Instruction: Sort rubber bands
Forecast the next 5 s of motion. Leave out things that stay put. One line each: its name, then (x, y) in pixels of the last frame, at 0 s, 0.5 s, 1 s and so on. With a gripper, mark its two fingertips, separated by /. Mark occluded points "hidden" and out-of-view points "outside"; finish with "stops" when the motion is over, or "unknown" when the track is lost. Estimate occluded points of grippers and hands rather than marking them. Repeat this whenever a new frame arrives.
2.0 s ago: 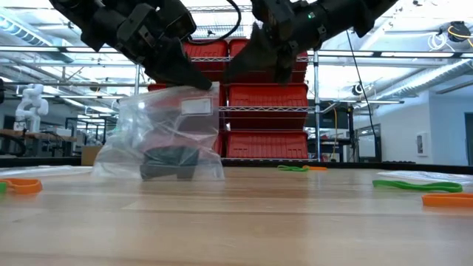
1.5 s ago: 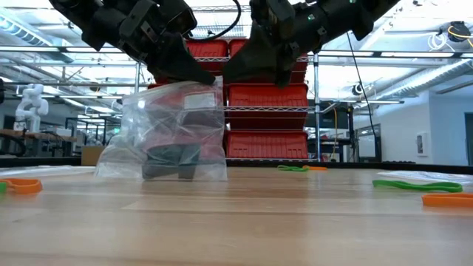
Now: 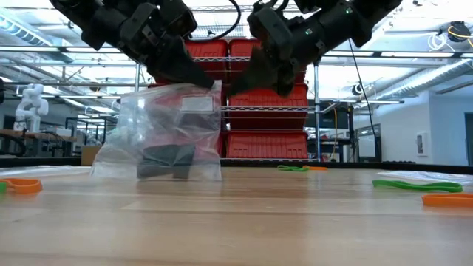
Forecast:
clear zip bag with black bands: (164, 133) (152, 119) (145, 122) (147, 159) (148, 172) (149, 172) (156, 172) (157, 172) (189, 170) (198, 170) (208, 158)
robot's left gripper: (211, 85)/(210, 84) (190, 62)/(188, 62) (152, 31)/(149, 31) (197, 89)/(189, 84) (143, 145)/(141, 145) (143, 164)/(143, 164) (174, 144)/(174, 144) (163, 90)/(163, 90) (147, 100)/(147, 100) (148, 127)/(148, 127) (157, 173)/(157, 173)
robot's right gripper: (226, 92)/(226, 92) (242, 85)/(243, 89) (206, 103)/(207, 106) (219, 129)/(220, 131) (249, 143)/(247, 141) (245, 152)/(244, 151) (216, 126)/(216, 126) (169, 170)/(169, 170) (219, 184)/(219, 184) (224, 145)/(224, 145) (250, 180)/(250, 180)

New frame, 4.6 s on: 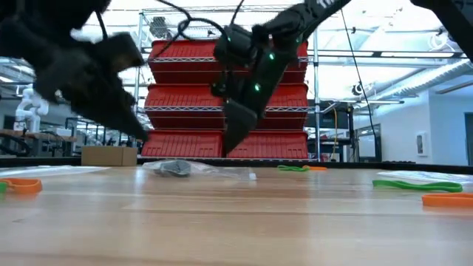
clear zip bag with black bands: (198, 170) (210, 155) (216, 171) (216, 171) (217, 171) (222, 139) (225, 113) (220, 110) (219, 110) (219, 111) (224, 115)
robot's left gripper: (149, 141)/(149, 141) (160, 170)/(160, 170) (147, 141)/(147, 141) (147, 124)/(147, 124) (148, 123)/(148, 123) (163, 105)/(162, 105) (180, 63)/(176, 55) (185, 59)/(183, 51) (184, 55)/(183, 54) (186, 55)/(186, 55) (190, 64)/(190, 64)
robot's right gripper: (228, 153)/(228, 153) (252, 179)/(252, 179) (243, 126)/(244, 125) (233, 176)/(230, 165) (221, 181)/(221, 180) (219, 97)/(219, 97) (229, 67)/(229, 67) (224, 62)/(224, 62) (223, 61)/(223, 61) stops

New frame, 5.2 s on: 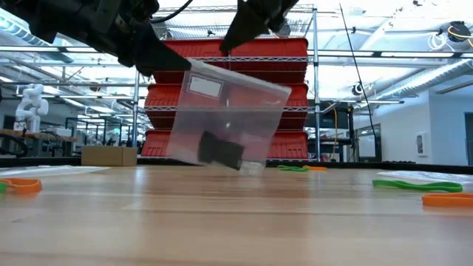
robot's left gripper: (190, 67)/(190, 67) (190, 68)/(190, 68) (189, 70)/(189, 70) (190, 70)/(190, 70) (189, 67)/(189, 67) (196, 81)/(196, 74) (197, 80)/(197, 75) (198, 74)/(198, 74) (199, 69)/(199, 69) (197, 70)/(195, 67) (197, 79)/(195, 70)
robot's right gripper: (221, 50)/(222, 50) (197, 55)/(203, 58) (194, 65)/(197, 69) (198, 72)/(198, 72) (208, 82)/(208, 82) (204, 76)/(204, 77) (203, 76)/(203, 76) (204, 76)/(204, 76) (217, 89)/(217, 89) (211, 82)/(211, 82) (204, 75)/(204, 75)

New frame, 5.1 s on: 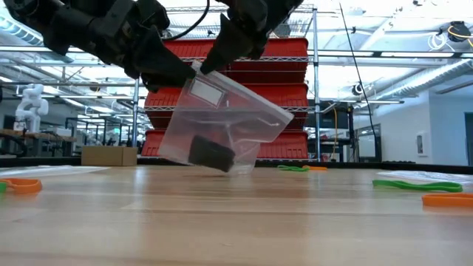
clear zip bag with black bands: (221, 123) (221, 122) (222, 122) (222, 122) (214, 122) (206, 121) (198, 121) (205, 121) (211, 120) (205, 114) (198, 108)
robot's left gripper: (197, 84)/(195, 76) (199, 80)/(199, 80) (199, 82)/(199, 82) (199, 81)/(199, 81) (200, 80)/(200, 80) (200, 75)/(200, 75) (200, 75)/(200, 75) (199, 76)/(199, 76) (199, 75)/(199, 75) (197, 63)/(197, 63) (194, 55)/(194, 55)
robot's right gripper: (203, 71)/(203, 71) (203, 69)/(204, 69) (204, 52)/(208, 57) (204, 63)/(207, 66) (206, 73)/(206, 74) (212, 79)/(212, 79) (214, 79)/(215, 80) (209, 61)/(214, 67) (206, 71)/(208, 73) (215, 78)/(215, 78) (225, 85)/(225, 85)

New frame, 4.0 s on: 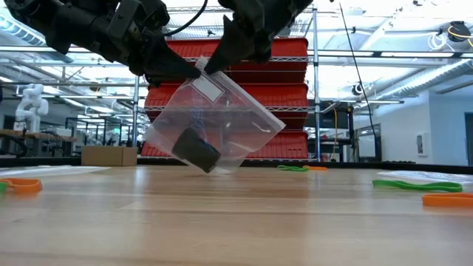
clear zip bag with black bands: (211, 120) (205, 114) (198, 108) (191, 102) (193, 103) (195, 104) (199, 103) (203, 101) (199, 117) (193, 142) (199, 163)
robot's left gripper: (199, 75)/(199, 75) (197, 63)/(197, 63) (194, 55)/(194, 55) (191, 48)/(191, 48) (191, 47)/(191, 47) (190, 50)/(190, 50) (190, 50)/(190, 50) (191, 49)/(191, 49) (186, 68)/(186, 68) (187, 109)/(187, 109) (190, 116)/(193, 116)
robot's right gripper: (206, 71)/(208, 73) (215, 78)/(215, 78) (225, 85)/(225, 85) (235, 92)/(235, 92) (245, 99)/(245, 99) (256, 105)/(256, 105) (261, 107)/(261, 108) (273, 112)/(274, 113) (306, 122)/(305, 121) (323, 124)/(321, 123) (314, 119)/(314, 119)

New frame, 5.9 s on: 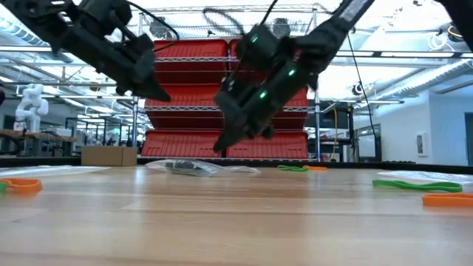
empty clear zip bag: (432, 177) (432, 177) (432, 177) (432, 177) (427, 177) (361, 174) (343, 174) (278, 176) (248, 177) (252, 177) (256, 177)
robot's left gripper: (168, 98)/(168, 98) (162, 84)/(162, 84) (153, 78)/(153, 78) (154, 83)/(155, 83) (155, 92)/(155, 92) (155, 94)/(155, 94) (155, 95)/(155, 95) (155, 99)/(155, 99) (155, 99)/(156, 99) (156, 112)/(156, 112) (157, 111)/(157, 111)
robot's right gripper: (214, 150)/(214, 150) (211, 159)/(211, 159) (248, 123)/(248, 123) (370, 155)/(370, 155) (425, 182)/(425, 182) (319, 146)/(319, 146) (358, 161)/(358, 161) (314, 161)/(314, 161) (272, 139)/(272, 139) (283, 177)/(283, 177) (292, 180)/(292, 180)

